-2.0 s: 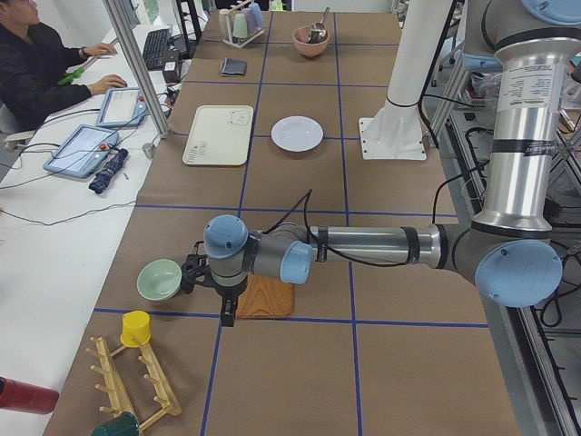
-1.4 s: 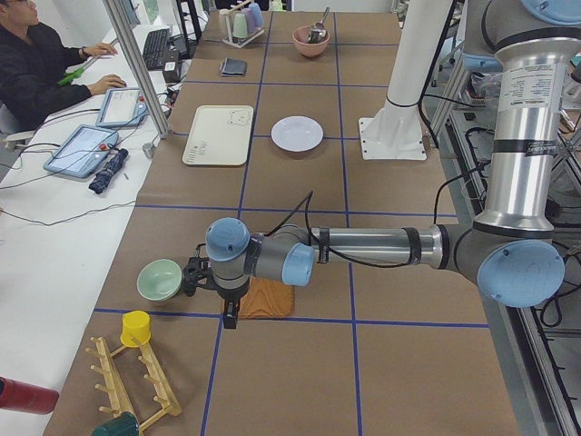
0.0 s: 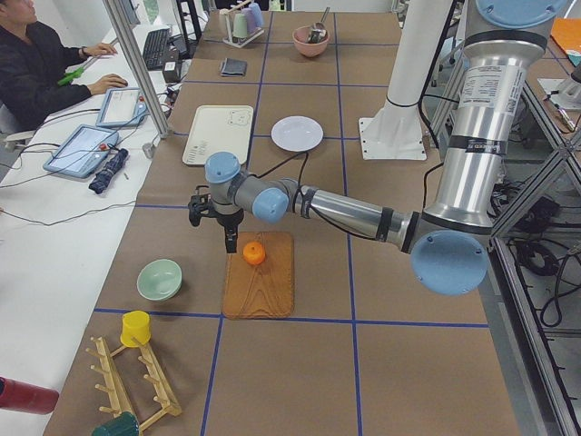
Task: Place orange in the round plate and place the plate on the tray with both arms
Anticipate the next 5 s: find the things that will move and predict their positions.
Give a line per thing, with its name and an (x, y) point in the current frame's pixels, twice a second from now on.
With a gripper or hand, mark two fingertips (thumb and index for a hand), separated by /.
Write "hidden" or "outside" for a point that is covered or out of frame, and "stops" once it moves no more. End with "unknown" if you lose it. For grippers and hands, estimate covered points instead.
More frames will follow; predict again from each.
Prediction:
orange fruit: (254, 253) (254, 253) (254, 253) (254, 253) (254, 253) (254, 250) (256, 215) (257, 181) (274, 143) (285, 130) (291, 133)
human hand on the left: (117, 79)/(128, 84) (117, 79)/(128, 84) (117, 79)/(128, 84) (117, 79)/(128, 84) (117, 79)/(128, 84) (114, 80)/(125, 86) (83, 92)/(92, 96) (53, 103)/(60, 107) (43, 114)/(49, 117) stops
human hand on the right: (107, 54)/(118, 52) (107, 54)/(118, 52) (107, 54)/(118, 52) (124, 49)/(136, 46) (140, 45)/(153, 40) (151, 42)/(164, 36) outside outside outside outside outside
robot's left gripper: (233, 252)/(234, 227) (247, 245)/(246, 224) (250, 252)/(250, 230) (249, 260)/(249, 238) (251, 263)/(251, 242) (255, 264)/(256, 243) (262, 251)/(262, 234) (261, 199)/(259, 184) (281, 148)/(275, 136) (292, 131)/(286, 122) (296, 138)/(290, 129)

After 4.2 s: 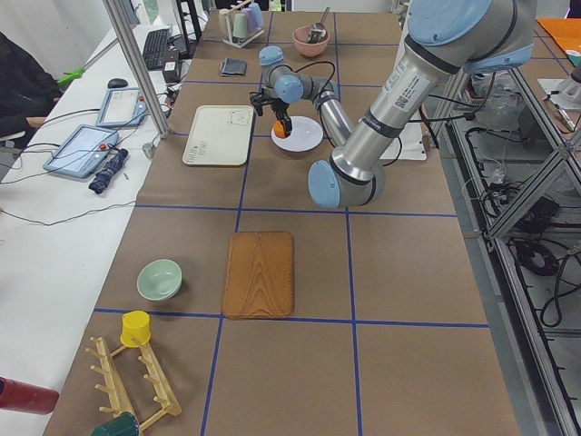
orange fruit: (281, 129) (287, 131) (293, 134) (296, 134) (296, 134) (297, 134) hidden hidden hidden hidden hidden
robot's left gripper: (287, 137)/(281, 127) (294, 134)/(288, 126) (298, 139)/(292, 130) (301, 138)/(294, 126) (277, 143)/(275, 129) (241, 167)/(245, 151) (224, 183)/(228, 167) (223, 188)/(227, 171) stops
robot's right gripper: (284, 11)/(284, 4) (284, 11)/(284, 5) (283, 11)/(283, 5) (281, 13)/(281, 8) (276, 36)/(277, 32) (270, 74)/(273, 74) (283, 97)/(287, 101) (294, 108)/(297, 113) (296, 113)/(301, 118) (297, 120)/(301, 124) (297, 122)/(301, 126)

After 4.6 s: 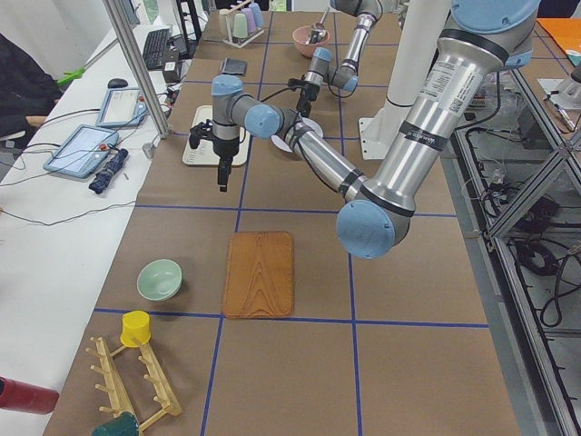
orange fruit: hidden hidden hidden (268, 138) hidden hidden hidden hidden hidden (207, 135) (207, 135)
white round plate: (297, 134) (287, 134) (277, 135) (265, 135) (236, 134) (218, 134) stops
robot's left gripper: (224, 191)/(228, 175) (224, 192)/(228, 175) (219, 193)/(224, 176) (216, 199)/(221, 182) (216, 199)/(221, 182) (215, 200)/(220, 183) (215, 200)/(220, 183) (207, 204)/(212, 186) (193, 235)/(205, 214) (208, 299)/(220, 269) (231, 342)/(240, 307)
robot's right gripper: (297, 120)/(301, 125) (297, 123)/(300, 127) (295, 125)/(296, 126) (276, 115)/(277, 116) (241, 111)/(242, 112) (224, 116)/(225, 117) (224, 116)/(230, 117) (239, 85)/(246, 78) (256, 37)/(255, 27) (272, 11)/(271, 3) (277, 6)/outside

